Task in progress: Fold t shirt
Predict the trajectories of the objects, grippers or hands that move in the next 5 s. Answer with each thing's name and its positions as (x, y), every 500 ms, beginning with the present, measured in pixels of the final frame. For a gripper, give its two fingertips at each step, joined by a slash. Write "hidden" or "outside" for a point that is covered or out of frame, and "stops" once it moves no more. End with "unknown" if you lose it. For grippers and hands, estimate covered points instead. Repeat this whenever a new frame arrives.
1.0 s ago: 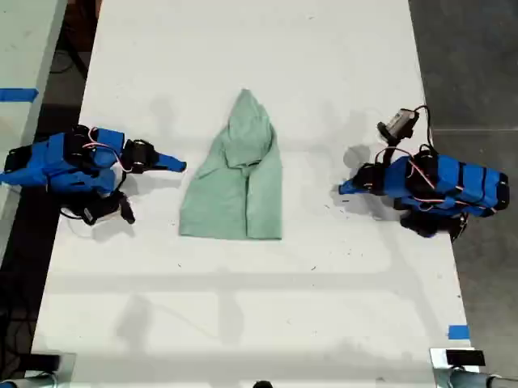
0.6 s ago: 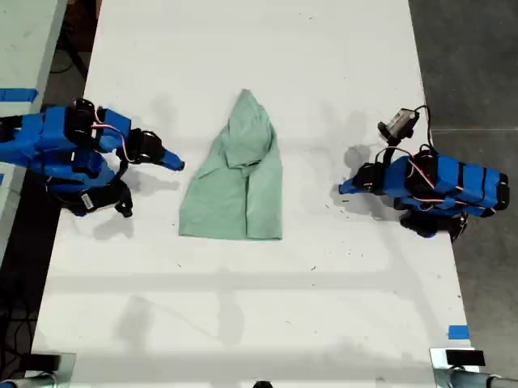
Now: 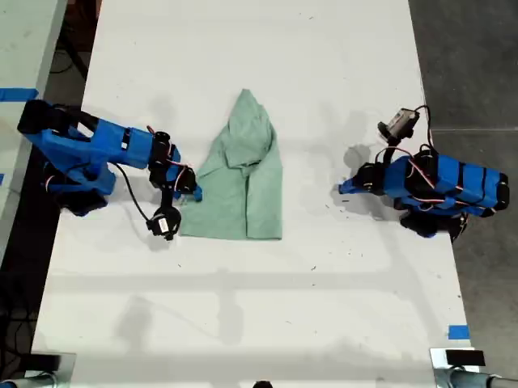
green t-shirt: (238, 179) (238, 177) (246, 171) stops
robot's left gripper: (192, 196)/(204, 198) (207, 184)/(208, 185) (251, 184)/(259, 186) (234, 157)/(234, 157) (187, 166)/(187, 166) stops

